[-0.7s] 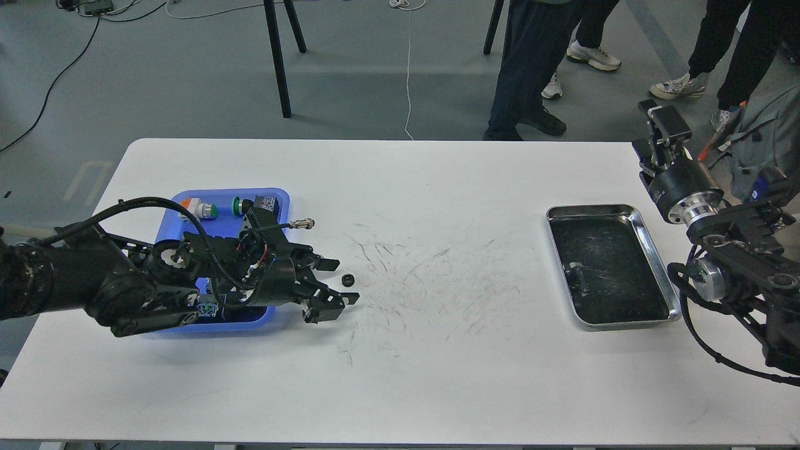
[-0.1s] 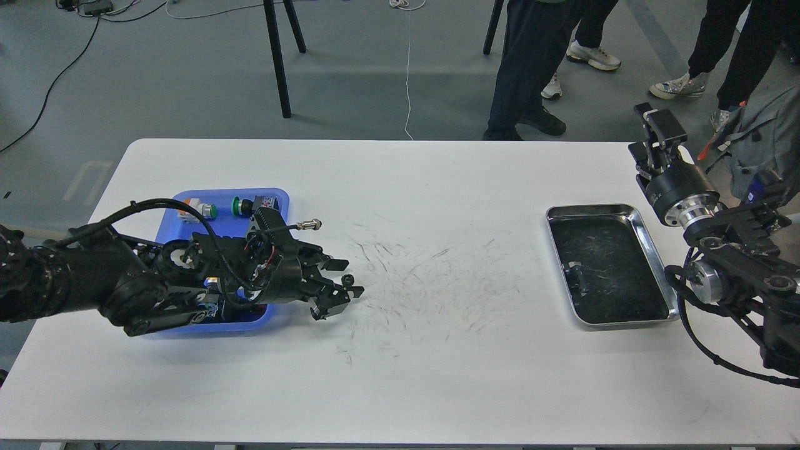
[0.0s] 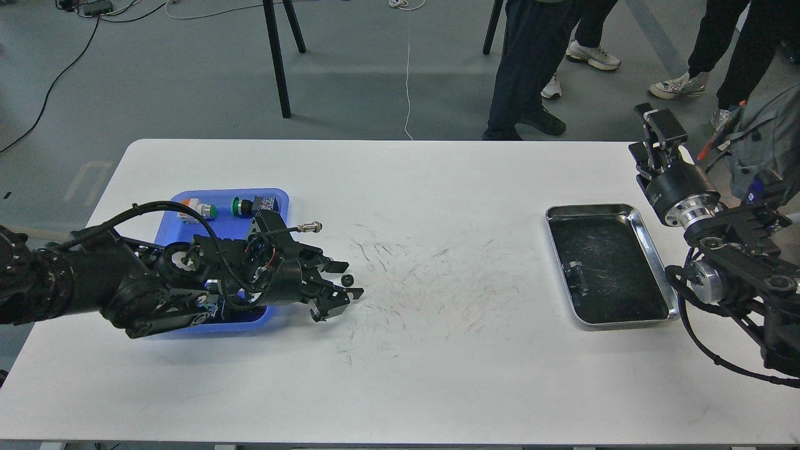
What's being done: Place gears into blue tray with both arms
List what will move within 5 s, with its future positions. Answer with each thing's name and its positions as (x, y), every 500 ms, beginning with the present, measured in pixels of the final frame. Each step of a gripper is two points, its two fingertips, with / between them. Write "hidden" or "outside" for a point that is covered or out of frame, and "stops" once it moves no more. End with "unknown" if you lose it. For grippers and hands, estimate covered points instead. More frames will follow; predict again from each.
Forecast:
small black gear: (348, 280) (348, 280) (348, 280) (348, 280) hidden hidden hidden hidden (189, 251) stops
robot's left gripper: (359, 293)/(347, 270) (354, 291)/(344, 273) (357, 287)/(351, 277) (348, 278)/(345, 272) (297, 213)/(293, 208) (206, 238)/(200, 235) (194, 241)/(188, 238) (199, 245)/(185, 238) (202, 241)/(183, 232) (204, 129)/(168, 137) outside/(185, 36)
robot's right gripper: (638, 107)/(632, 142) (637, 108)/(631, 143) (638, 111)/(632, 146) (639, 113)/(634, 148) (634, 113)/(629, 148) (633, 112)/(627, 147) (632, 111)/(627, 147) (632, 113)/(627, 149) (632, 112)/(626, 150) (630, 99)/(622, 138) (635, 68)/(623, 112)

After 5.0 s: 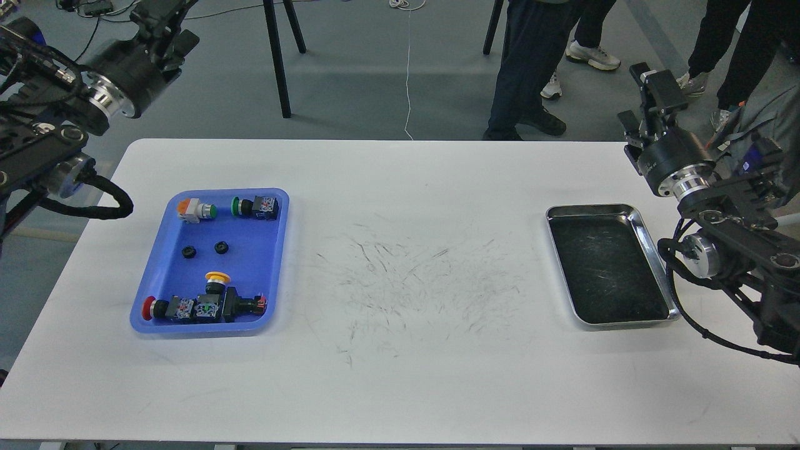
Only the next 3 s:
robot's left gripper: outside/(187, 35) outside/(252, 44) (273, 13)/(289, 67) (271, 37)/(287, 89) (267, 68)/(290, 119) (246, 65)/(276, 114) (242, 56)/(267, 107)
robot's right gripper: (635, 68)/(622, 111) (630, 51)/(607, 100) (613, 81)/(593, 131) (607, 76)/(585, 127) (610, 74)/(583, 125) (614, 66)/(584, 116) (601, 75)/(569, 123)

